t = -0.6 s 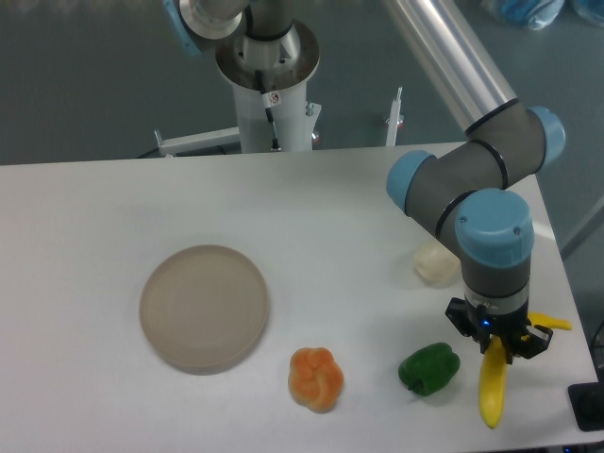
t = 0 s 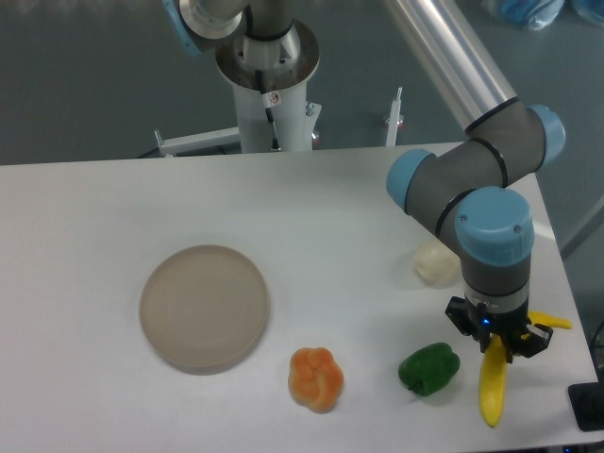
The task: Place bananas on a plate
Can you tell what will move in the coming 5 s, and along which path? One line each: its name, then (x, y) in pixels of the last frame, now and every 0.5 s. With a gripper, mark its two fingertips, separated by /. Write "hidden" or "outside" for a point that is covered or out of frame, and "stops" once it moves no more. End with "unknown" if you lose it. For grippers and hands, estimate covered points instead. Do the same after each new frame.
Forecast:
yellow banana: (506, 355) (459, 338) (412, 322) (350, 305) (253, 292) (219, 285) (208, 287) (202, 291) stops
gripper: (507, 358)/(490, 351) (502, 358)/(485, 352) (452, 336)/(436, 331) (357, 308)/(342, 306) (248, 298)/(233, 296) (221, 285)/(207, 282) (211, 289)/(198, 286) (203, 293)/(190, 290) (200, 293)/(185, 289) (201, 293)/(185, 289) (208, 296)/(177, 288)

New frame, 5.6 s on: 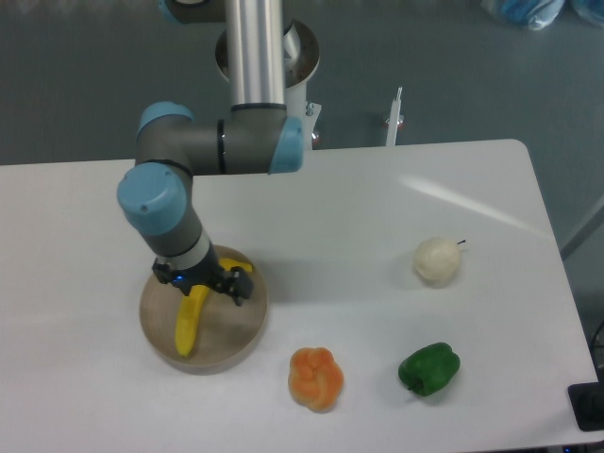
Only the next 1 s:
gripper: (238, 300)/(190, 291) (299, 298)/(249, 288) (374, 287)/(322, 273)

